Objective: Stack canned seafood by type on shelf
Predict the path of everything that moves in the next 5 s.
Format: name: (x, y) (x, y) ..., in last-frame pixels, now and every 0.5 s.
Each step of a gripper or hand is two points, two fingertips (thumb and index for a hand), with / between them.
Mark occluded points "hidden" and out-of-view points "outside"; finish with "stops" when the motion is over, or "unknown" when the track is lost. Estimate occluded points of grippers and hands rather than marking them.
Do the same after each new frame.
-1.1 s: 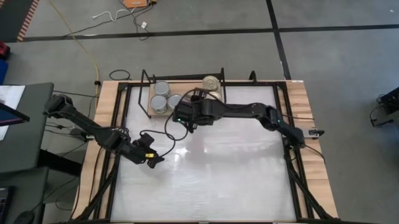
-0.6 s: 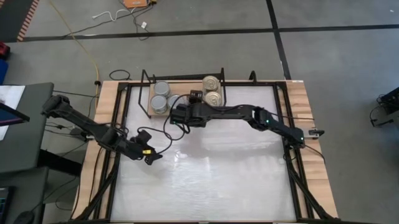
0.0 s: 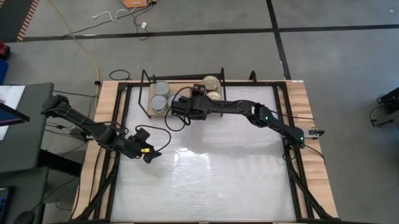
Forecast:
robot's left gripper: (155, 147)/(161, 154) (154, 147)/(161, 153) (154, 148)/(161, 154) (154, 148)/(161, 154) (154, 148)/(160, 154) (150, 144)/(156, 154) (165, 145)/(164, 159) (166, 136)/(164, 150) (161, 135)/(158, 148) stops
robot's right gripper: (197, 99)/(198, 92) (194, 103)/(197, 93) (194, 107)/(196, 97) (195, 109)/(198, 98) (194, 112)/(196, 101) (194, 129)/(198, 117) (202, 163)/(204, 151) (221, 158)/(224, 147) (223, 158)/(226, 147) (220, 158)/(222, 148) (237, 151)/(239, 141)

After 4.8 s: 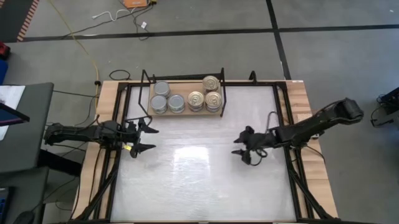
human hand: outside outside outside outside outside outside outside (13, 217)/(24, 206) (18, 215)/(29, 209) (22, 214)/(33, 211) (22, 214)/(33, 211)
robot's right gripper: (230, 152)/(232, 142) (247, 150)/(249, 141) (254, 148)/(255, 139) stops

